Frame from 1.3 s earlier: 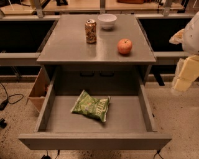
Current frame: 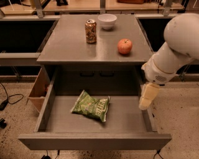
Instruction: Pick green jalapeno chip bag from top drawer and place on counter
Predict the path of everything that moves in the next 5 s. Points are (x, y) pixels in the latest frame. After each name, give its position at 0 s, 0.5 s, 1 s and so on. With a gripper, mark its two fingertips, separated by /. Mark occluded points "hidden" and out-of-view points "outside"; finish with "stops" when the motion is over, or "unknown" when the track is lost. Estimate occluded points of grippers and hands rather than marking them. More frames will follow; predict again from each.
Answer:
green jalapeno chip bag: (91, 106) (91, 106) (91, 106) (91, 106) (91, 106) (91, 106) (90, 106) (89, 105) (89, 105) (82, 93) (67, 71)
robot gripper: (142, 109)/(141, 100) (136, 111)/(135, 103) (131, 111)/(130, 104) (120, 112)/(119, 105) (111, 114)/(110, 107) (104, 118)/(103, 109) (99, 116)/(98, 108) (99, 113)/(98, 109) (99, 111)/(98, 108) (90, 93)/(89, 89) (75, 66)/(74, 63)

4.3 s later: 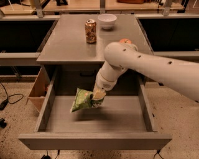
green jalapeno chip bag: (86, 100) (72, 78) (64, 65) (59, 56) (54, 47) (55, 36) (61, 34) (62, 35) (63, 35) (65, 40) (66, 43)
robot gripper: (95, 101)/(95, 98) (80, 75)/(79, 72) (71, 61)/(71, 57) (65, 52)/(65, 49) (59, 43)/(60, 40) (58, 33)/(60, 31) (63, 32)/(65, 30) (64, 33)/(66, 31) (66, 34)/(67, 31) (62, 36)/(70, 28) (55, 34)/(69, 22)

